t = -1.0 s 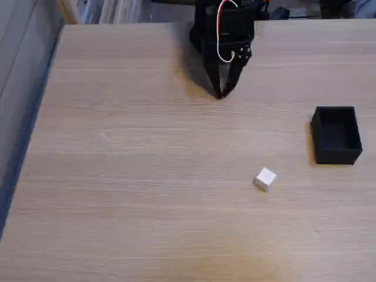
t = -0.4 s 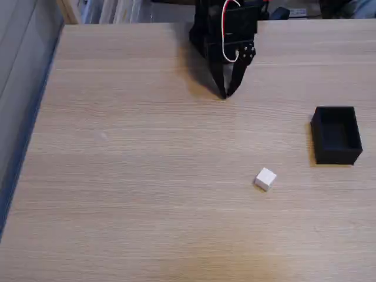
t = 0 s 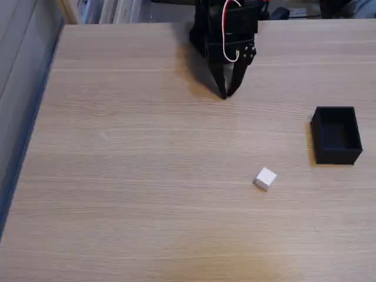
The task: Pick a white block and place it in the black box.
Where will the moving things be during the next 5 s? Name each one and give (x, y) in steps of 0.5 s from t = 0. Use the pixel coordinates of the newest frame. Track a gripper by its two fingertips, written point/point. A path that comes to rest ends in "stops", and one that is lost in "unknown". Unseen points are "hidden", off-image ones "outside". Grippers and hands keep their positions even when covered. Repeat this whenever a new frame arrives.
white block: (266, 179) (266, 179) (266, 179) (266, 179) (266, 179) (266, 179) (266, 179) (265, 180) (263, 181) (261, 182) (258, 182)
gripper: (227, 96)/(227, 96) (225, 96)/(225, 96) (223, 97)/(223, 97) (218, 95)/(235, 94) (232, 104)/(260, 102) (240, 136)/(268, 134) (252, 160)/(281, 158) (248, 182)/(278, 180) (247, 186)/(277, 184) (249, 189)/(270, 187) (250, 187)/(262, 185)

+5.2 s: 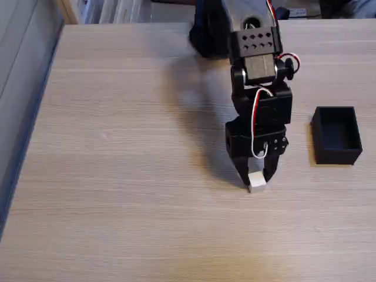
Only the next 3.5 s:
white block: (257, 182) (262, 156) (295, 140) (329, 124) (346, 122) (339, 142) stops
gripper: (250, 186)/(261, 185) (254, 166)/(265, 163) (331, 101)/(339, 96) (344, 108)/(352, 103) (339, 124)/(353, 116) (296, 114)/(296, 114) (233, 102)/(233, 102) (222, 97)/(222, 97)

